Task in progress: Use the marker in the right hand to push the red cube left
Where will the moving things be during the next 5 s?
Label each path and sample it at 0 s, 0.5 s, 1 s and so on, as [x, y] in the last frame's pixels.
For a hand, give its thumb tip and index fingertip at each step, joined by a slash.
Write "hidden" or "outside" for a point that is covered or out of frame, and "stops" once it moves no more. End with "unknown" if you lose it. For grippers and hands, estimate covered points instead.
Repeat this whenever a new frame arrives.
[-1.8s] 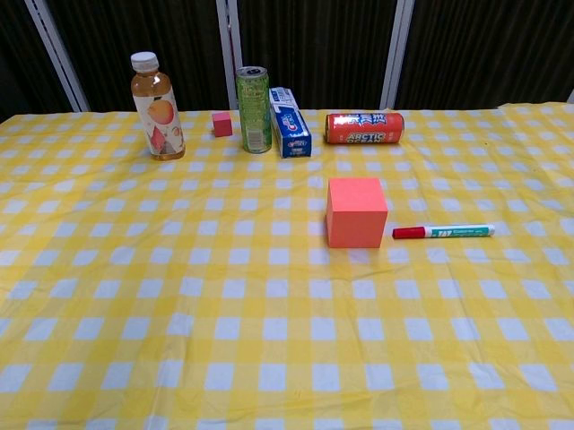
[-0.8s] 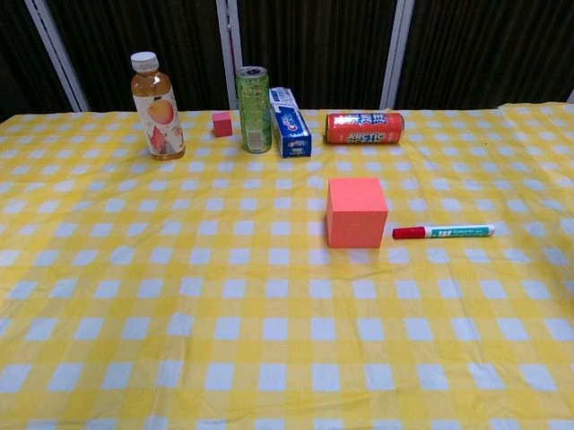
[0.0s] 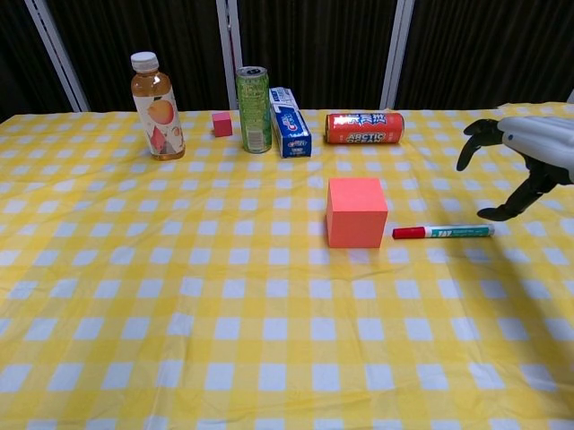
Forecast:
large red cube: [356, 213] [356, 213] [356, 213] [356, 213] [356, 213] [356, 213] [329, 215] [303, 218] [295, 219] [280, 222] [257, 225]
marker with red cap: [443, 232] [443, 232] [443, 232] [438, 221] [437, 204] [438, 202] [408, 208] [391, 210] [398, 211] [375, 214] [343, 215]
right robot hand: [479, 213]/[459, 168] [462, 234]/[449, 196] [456, 242]/[448, 213] [446, 230]/[442, 211] [443, 211]/[442, 198] [445, 209]/[445, 196] [416, 215]/[415, 202] [398, 216]/[397, 203] [405, 217]/[404, 204] [383, 221]/[383, 208] [351, 223]/[351, 209]

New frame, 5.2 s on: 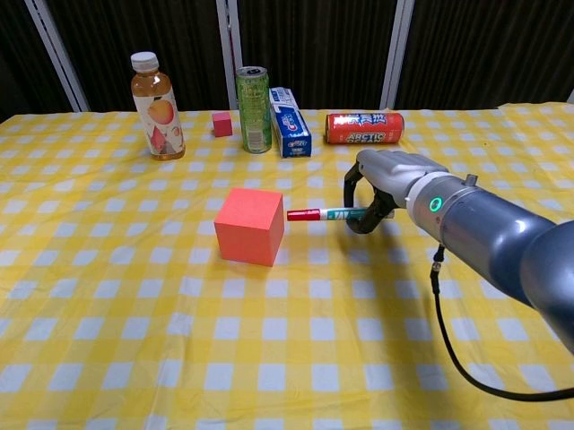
large red cube: [250, 227] [250, 227] [250, 227] [218, 230] [184, 237] [175, 240] stops
marker with red cap: [341, 214] [380, 218] [367, 225] [306, 223] [264, 234] [274, 226] [368, 198] [463, 203] [452, 235] stops
right robot hand: [349, 221]/[348, 208] [387, 225]/[387, 211] [374, 233]/[375, 219] [316, 231]/[317, 217] [277, 242]/[279, 228] [284, 234]/[286, 219] [376, 205]/[376, 192] [471, 211]/[471, 197] [473, 219]/[465, 202] [489, 201]/[467, 155] outside

